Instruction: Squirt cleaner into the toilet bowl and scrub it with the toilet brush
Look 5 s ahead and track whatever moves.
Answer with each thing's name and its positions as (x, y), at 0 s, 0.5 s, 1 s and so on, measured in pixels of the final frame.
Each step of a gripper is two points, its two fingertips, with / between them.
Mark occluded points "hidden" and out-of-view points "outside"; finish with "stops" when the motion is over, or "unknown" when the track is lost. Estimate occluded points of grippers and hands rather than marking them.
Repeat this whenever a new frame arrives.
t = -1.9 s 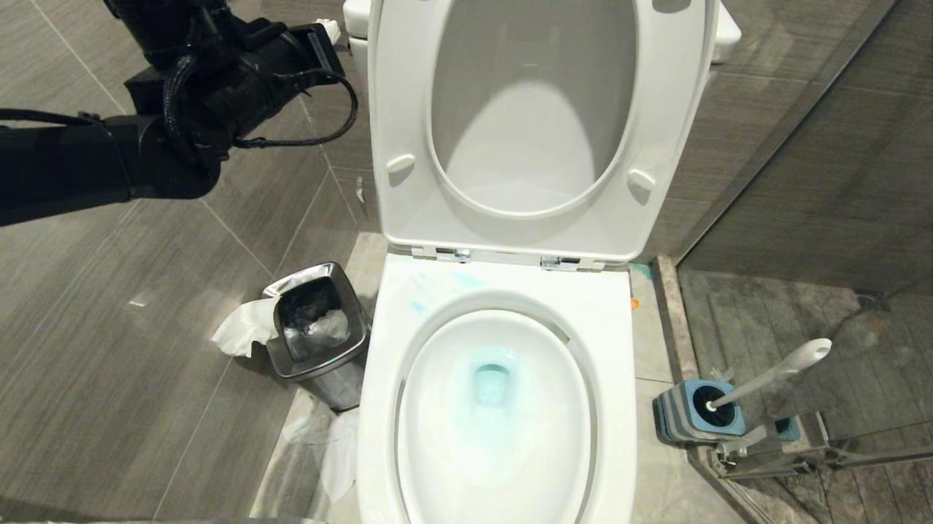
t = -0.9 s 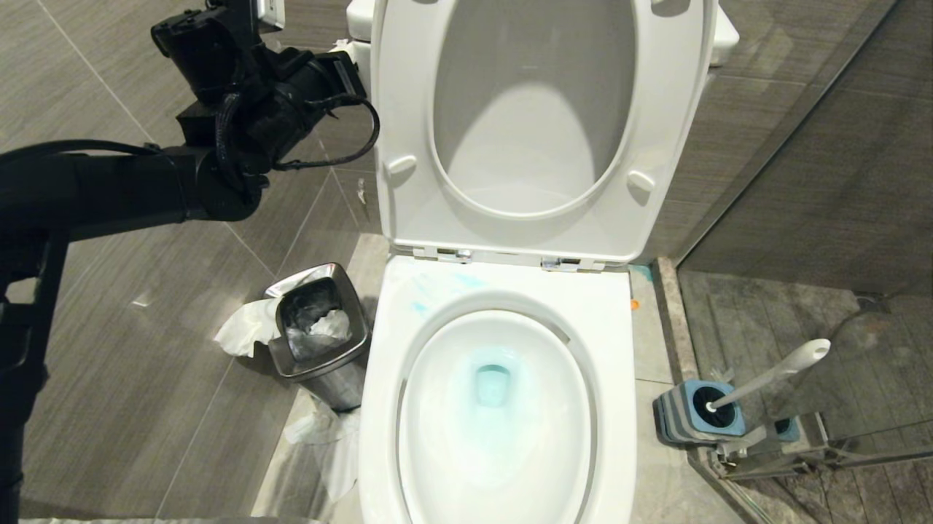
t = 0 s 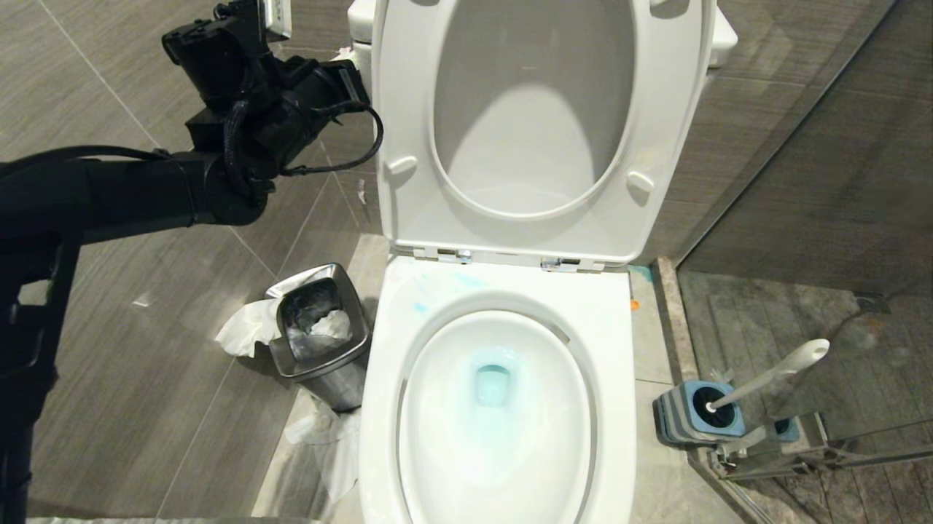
chrome flush lever: (350, 61) (353, 68) (353, 68) (352, 68) (352, 67) (351, 66) (344, 52) (340, 42) stops
robot's left gripper: (372, 86)/(373, 85) (375, 93)/(377, 93) (374, 91)/(375, 91) (372, 86)/(373, 86) (370, 82)/(372, 81) (368, 76)/(369, 76) (359, 56)/(360, 56) outside outside outside outside

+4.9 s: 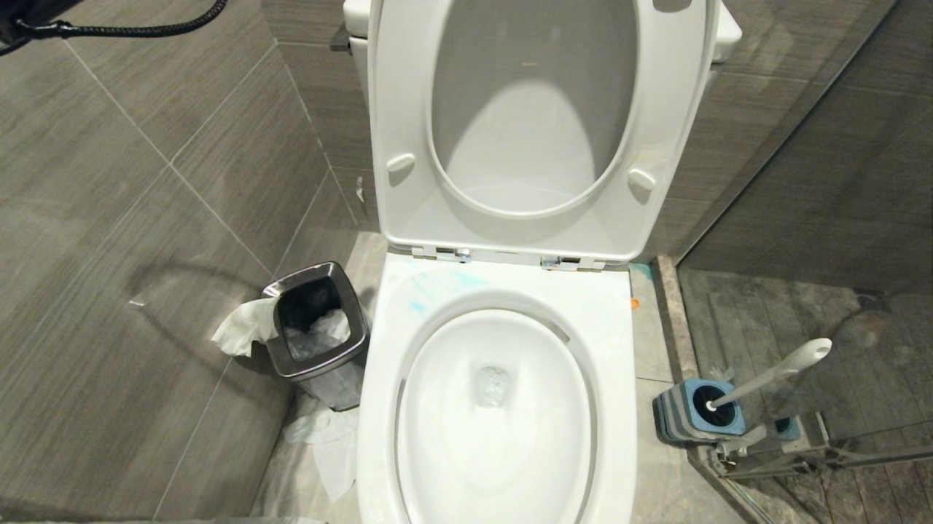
white toilet lid: (535, 96) (535, 96) (535, 96) (535, 96) (535, 96) (535, 96) (536, 96) (540, 96) (542, 96) (548, 98) (561, 111)
white toilet seat ring: (535, 105) (535, 105) (535, 105) (535, 105) (535, 105) (535, 105) (536, 105) (540, 105) (543, 106) (551, 110) (563, 142)
robot's left gripper: outside outside outside outside outside outside outside (403, 13)/(404, 12) (408, 21)/(409, 20) (398, 49)/(399, 48) (371, 146)/(372, 145)

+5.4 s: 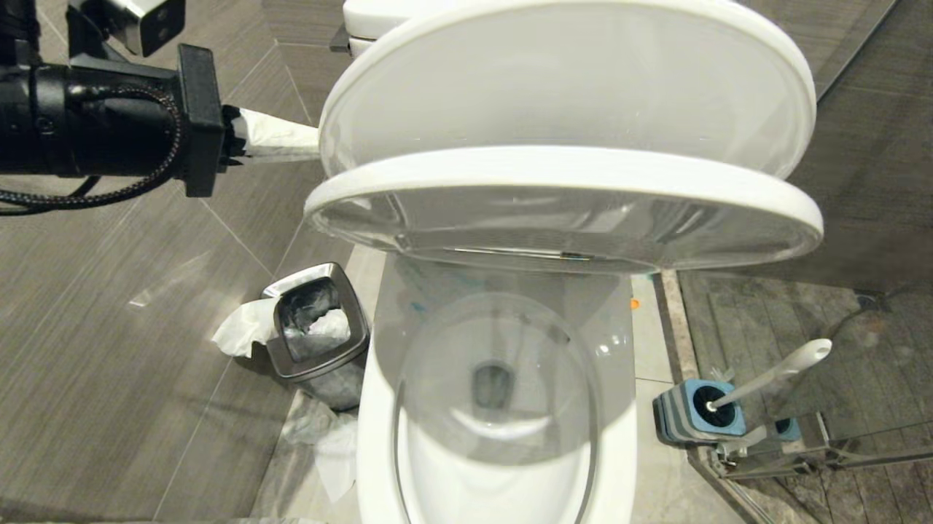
white toilet lid: (563, 128) (552, 161) (531, 207) (517, 240) (516, 253) (515, 264) (517, 275) (515, 302) (513, 357) (508, 391) (505, 411)
white toilet seat ring: (563, 208) (546, 279) (527, 301) (514, 317) (511, 332) (510, 347) (510, 361) (510, 373) (508, 388) (506, 406) (505, 418)
chrome flush lever: (340, 42) (348, 59) (366, 102) (378, 137) (380, 141) (380, 141) (380, 141) hidden (380, 141) stops
robot's left gripper: (328, 145)/(329, 144) (292, 134)/(293, 133) (286, 135)/(288, 133) (281, 129)/(283, 127) (290, 164)/(292, 163) (350, 117)/(352, 117) (401, 206)/(402, 207) (410, 282)/(411, 282) (410, 334)/(411, 335) (413, 357)/(414, 358) (414, 373)/(415, 374)

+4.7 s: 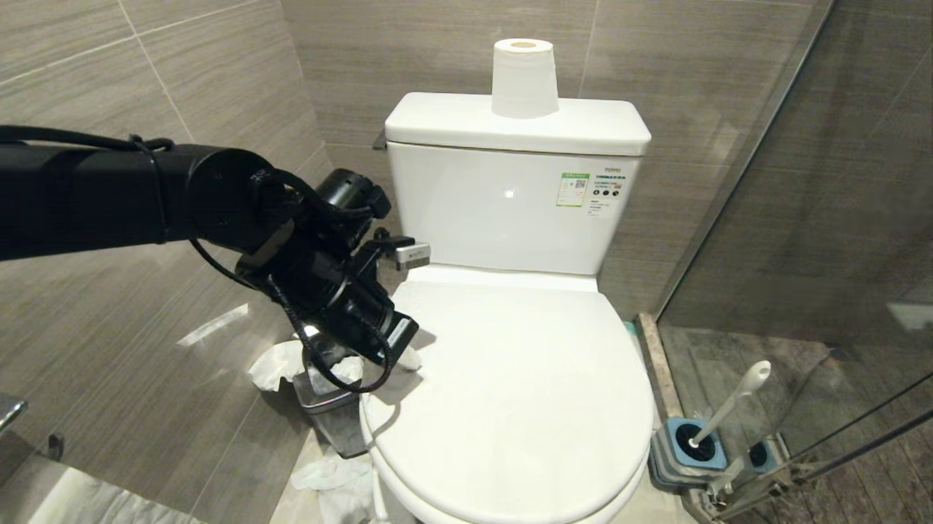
white toilet lid: (506, 402) (504, 415) (503, 422) stops
robot's left gripper: (412, 363)/(413, 363) (418, 380)/(420, 381) (431, 387)/(433, 388) (432, 404)/(434, 405) (441, 413)/(442, 414) (449, 417)/(450, 418) (455, 414)/(456, 415) (455, 393)/(456, 394) (433, 346)/(435, 346) (290, 308)/(292, 308) (182, 237)/(185, 238)

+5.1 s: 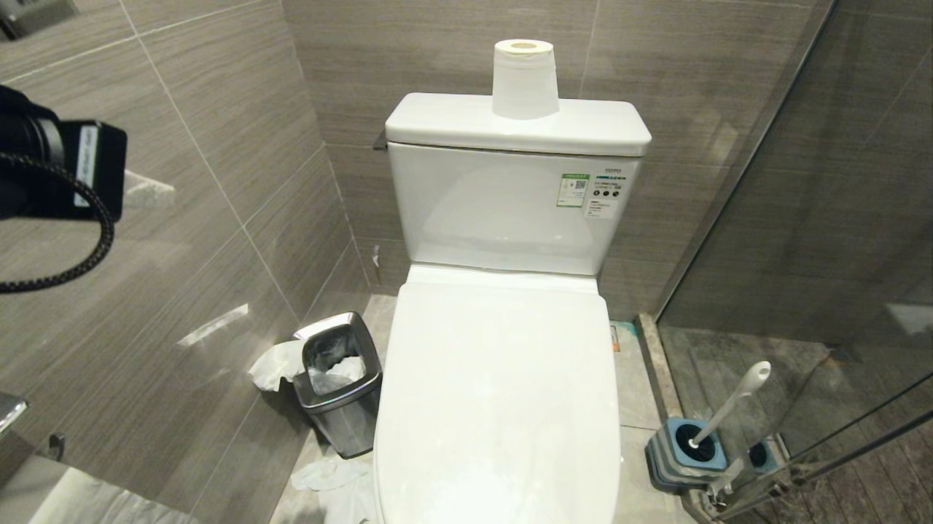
robot's left gripper: (167, 196)/(170, 196) outside outside outside outside outside outside outside outside outside outside

